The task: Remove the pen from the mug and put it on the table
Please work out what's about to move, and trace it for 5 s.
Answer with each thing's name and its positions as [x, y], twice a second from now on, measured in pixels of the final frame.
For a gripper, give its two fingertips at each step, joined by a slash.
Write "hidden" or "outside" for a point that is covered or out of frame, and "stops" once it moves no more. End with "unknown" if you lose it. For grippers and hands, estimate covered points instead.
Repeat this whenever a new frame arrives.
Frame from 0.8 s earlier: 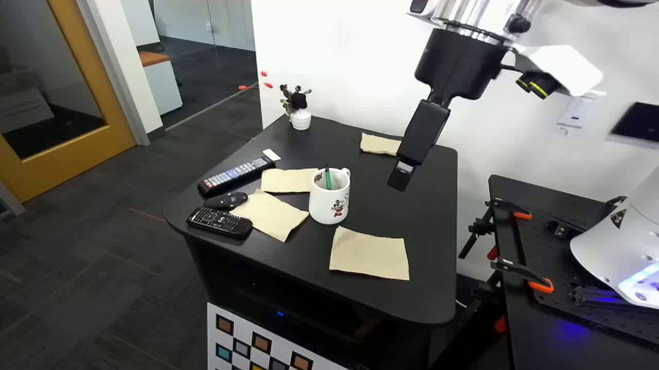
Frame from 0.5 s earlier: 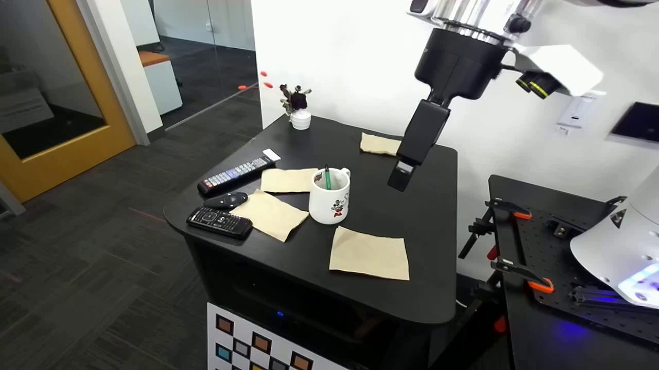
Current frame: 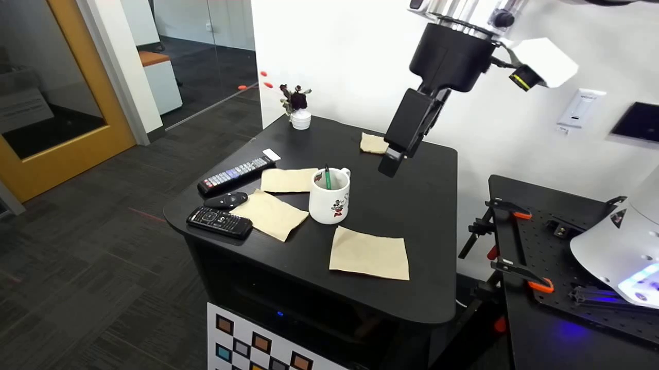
gripper: [403, 154]/[385, 171] [392, 136]/[360, 143] [380, 143]/[345, 148] [371, 155]/[334, 159] [362, 160]/[327, 166] [350, 163]/[321, 169] [340, 169]/[319, 174] [335, 175]/[319, 179] [334, 178]/[319, 181] [334, 180]/[320, 182] [329, 183]/[325, 183]

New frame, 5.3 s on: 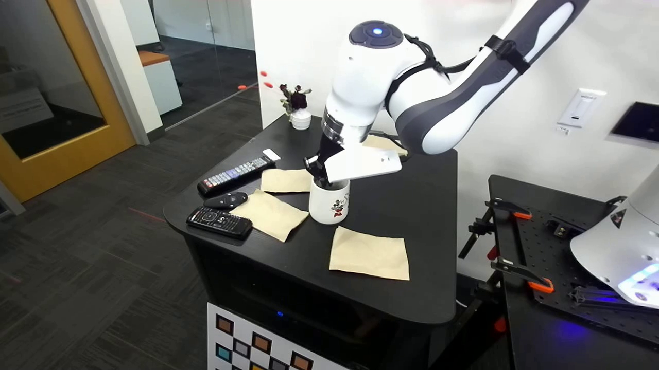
green pen: [326, 194] [324, 190] [322, 180] [334, 160] [351, 138] [379, 132] [398, 129] [406, 130] [398, 140] [389, 148] [389, 160]
gripper: [327, 183]/[323, 183] [323, 173]/[319, 174] [322, 162]/[318, 162] [331, 143]/[327, 143] [353, 118]/[348, 117] [385, 113]/[380, 113] [405, 111]/[401, 110] [408, 113]/[404, 113] [396, 125]/[393, 125] [387, 134]/[385, 134] [385, 148]/[383, 149]

